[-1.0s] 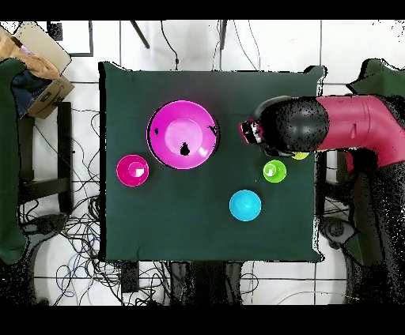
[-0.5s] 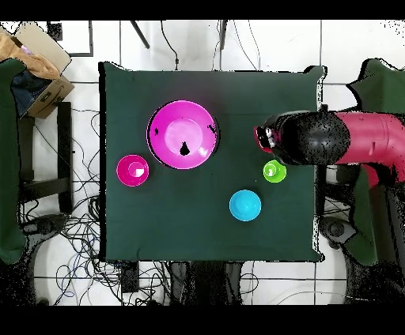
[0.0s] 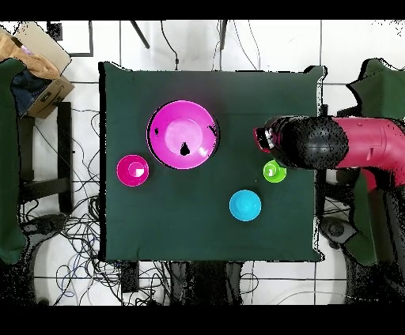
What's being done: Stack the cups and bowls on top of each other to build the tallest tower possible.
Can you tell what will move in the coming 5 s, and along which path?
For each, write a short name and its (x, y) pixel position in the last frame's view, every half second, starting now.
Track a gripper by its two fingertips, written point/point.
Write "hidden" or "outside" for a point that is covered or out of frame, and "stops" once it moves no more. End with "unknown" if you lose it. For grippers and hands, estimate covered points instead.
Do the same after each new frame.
gripper: (267, 130)/(281, 125) (266, 130)/(280, 125) (265, 130)/(280, 124) (260, 131)/(275, 126) (250, 138)/(264, 133) (248, 144)/(261, 139) (247, 147)/(260, 142) (243, 150)/(256, 145) (238, 149)/(250, 144) stops

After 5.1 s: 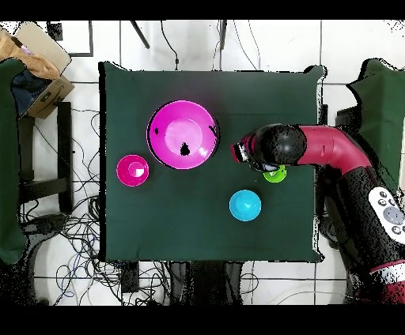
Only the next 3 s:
gripper: (238, 150)/(250, 146) (238, 150)/(250, 146) (240, 158)/(251, 154) (245, 169)/(256, 164) (255, 164)/(267, 160) (256, 165)/(268, 161) (250, 169)/(261, 164)

